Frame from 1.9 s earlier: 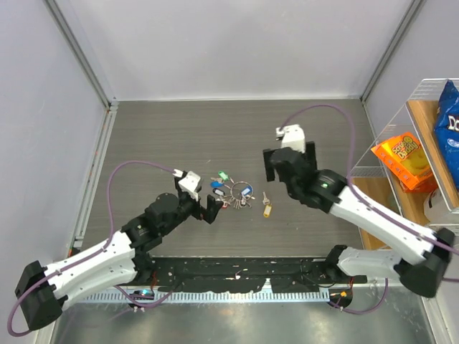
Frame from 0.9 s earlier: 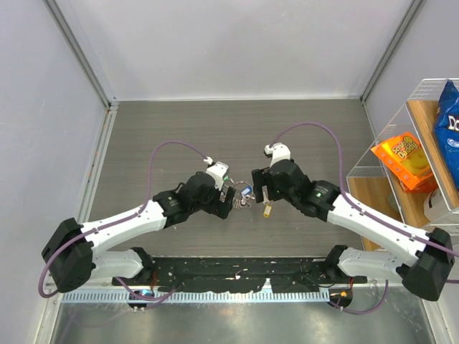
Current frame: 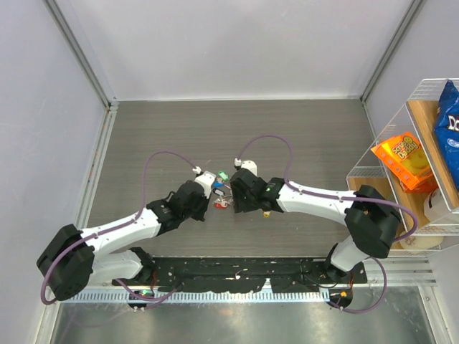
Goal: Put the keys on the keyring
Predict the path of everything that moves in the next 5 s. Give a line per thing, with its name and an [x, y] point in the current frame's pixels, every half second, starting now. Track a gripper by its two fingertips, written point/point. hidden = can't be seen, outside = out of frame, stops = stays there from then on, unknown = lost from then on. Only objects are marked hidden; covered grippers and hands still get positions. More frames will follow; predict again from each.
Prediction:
metal keyring with tagged keys: [230, 191] [230, 191] [229, 191] [229, 191] [229, 191] [229, 191] [230, 193] [236, 202] [237, 209] stops
robot's left gripper: [206, 207]/[206, 207] [206, 208]/[206, 208] [207, 207]/[207, 207] [207, 206]/[207, 207] [207, 206]/[207, 206] [207, 206]/[207, 206] [209, 207]/[209, 207] [215, 199]/[224, 210] [221, 195]/[229, 212] [232, 199]/[238, 217] [236, 207]/[236, 207]
robot's right gripper: [236, 207]/[246, 205] [233, 204]/[240, 204] [235, 203]/[239, 203] [237, 204]/[241, 204] [238, 205]/[242, 205] [241, 207]/[242, 207] [245, 206]/[245, 206] [244, 196]/[244, 196] [246, 204]/[246, 203] [245, 202]/[246, 202] [243, 201]/[246, 199]

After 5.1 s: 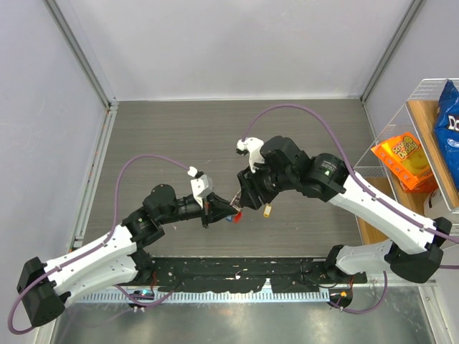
metal keyring with tagged keys: [235, 208] [234, 208] [234, 207] [235, 209] [238, 223] [236, 238] [234, 245] [234, 247] stops
robot's left gripper: [236, 207]/[236, 208] [235, 208]/[235, 209] [235, 207]/[235, 208] [236, 210]/[236, 211] [236, 227]/[236, 228] [232, 241]/[232, 242] [229, 248]/[229, 249] stops
robot's right gripper: [241, 203]/[251, 194] [245, 199]/[259, 186] [246, 210]/[251, 204] [240, 206]/[245, 199] [249, 206]/[257, 188] [244, 243]/[243, 221] [241, 238]/[239, 224] [236, 245]/[233, 225] [232, 245]/[229, 230] [231, 246]/[229, 234] [227, 243]/[227, 239]

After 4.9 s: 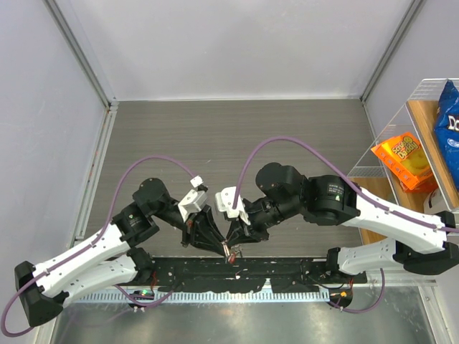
metal keyring with tagged keys: [232, 250] [235, 250] [235, 244] [236, 240] [237, 239] [237, 238] [235, 235] [233, 237] [230, 237] [233, 237] [244, 243]
robot's left gripper: [228, 250]/[227, 252] [227, 238]/[218, 260] [233, 220]/[228, 242] [235, 229]/[233, 234] [235, 228]/[233, 238] [235, 232]/[235, 232] [230, 230]/[230, 231] [227, 232]/[227, 233] [223, 232]/[223, 233] [222, 224]/[220, 232] [222, 214]/[218, 237]
robot's right gripper: [228, 243]/[227, 240] [232, 241]/[231, 238] [233, 237]/[233, 234] [234, 232]/[234, 229] [234, 229]/[234, 226] [235, 227]/[235, 224] [240, 224]/[240, 221] [239, 226]/[239, 222] [239, 227]/[239, 224] [240, 228]/[240, 224] [242, 230]/[241, 226]

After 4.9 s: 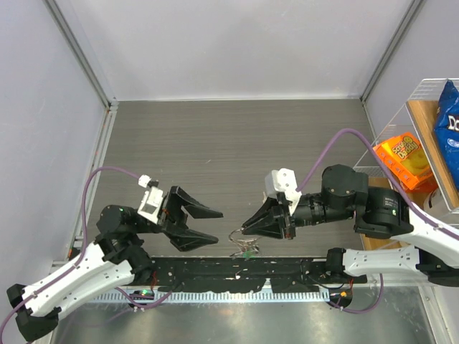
metal keyring with tagged keys: [244, 244] [243, 238] [232, 230] [232, 232] [235, 232] [235, 223] [233, 217] [231, 210] [227, 206] stops
robot's left gripper: [222, 215]/[218, 237] [230, 212]/[225, 233] [238, 213]/[234, 233] [241, 212]/[237, 231] [239, 223]/[238, 227] [236, 220]/[235, 223] [234, 216]/[233, 219] [231, 203]/[231, 206] [228, 202]/[228, 204] stops
robot's right gripper: [243, 230]/[242, 226] [238, 225]/[238, 221] [236, 222]/[236, 218] [235, 221]/[235, 217] [234, 217]/[234, 214] [231, 223]/[233, 208] [238, 209]/[244, 189] [239, 204]/[242, 194] [230, 198]/[234, 190] [227, 195]/[232, 187] [223, 197]/[228, 188]

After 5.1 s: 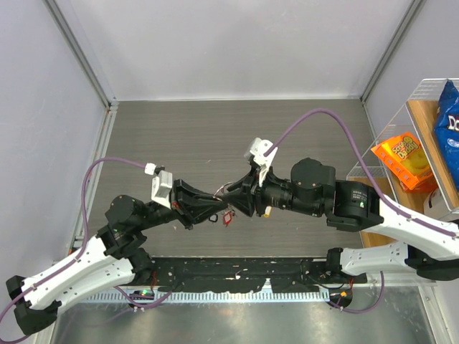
metal keyring with tagged keys: [225, 205] [222, 204] [221, 203] [219, 203] [219, 202] [220, 204] [226, 215] [235, 228] [221, 225] [214, 219] [215, 214]
robot's left gripper: [226, 200]/[226, 202] [224, 199]/[224, 202] [223, 199]/[224, 202] [223, 199]/[224, 201] [222, 198]/[222, 201] [221, 199]/[222, 202] [215, 203]/[219, 216] [203, 198]/[210, 221] [215, 200]/[219, 229] [222, 198]/[227, 226] [225, 193]/[233, 221]
robot's right gripper: [223, 197]/[227, 189] [219, 193]/[224, 186] [219, 190]/[224, 183] [215, 188]/[220, 182] [211, 186]/[213, 184] [219, 189]/[219, 188] [234, 205]/[234, 204] [233, 219]/[233, 218] [225, 220]/[226, 219] [224, 213]/[224, 212] [222, 209]/[222, 208]

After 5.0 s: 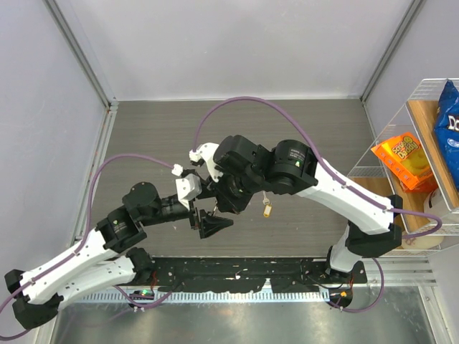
metal keyring with tagged keys: [214, 214] [221, 218] [228, 220] [229, 221] [221, 215] [222, 215] [218, 218] stops
robot's left gripper: [225, 193]/[233, 221] [230, 193]/[237, 214] [235, 201]/[237, 211] [235, 200]/[238, 210] [235, 196]/[237, 204] [234, 196]/[237, 204] [234, 200]/[235, 204] [232, 205]/[232, 205] [231, 197]/[234, 208] [231, 196]/[235, 207] [232, 201]/[232, 202]

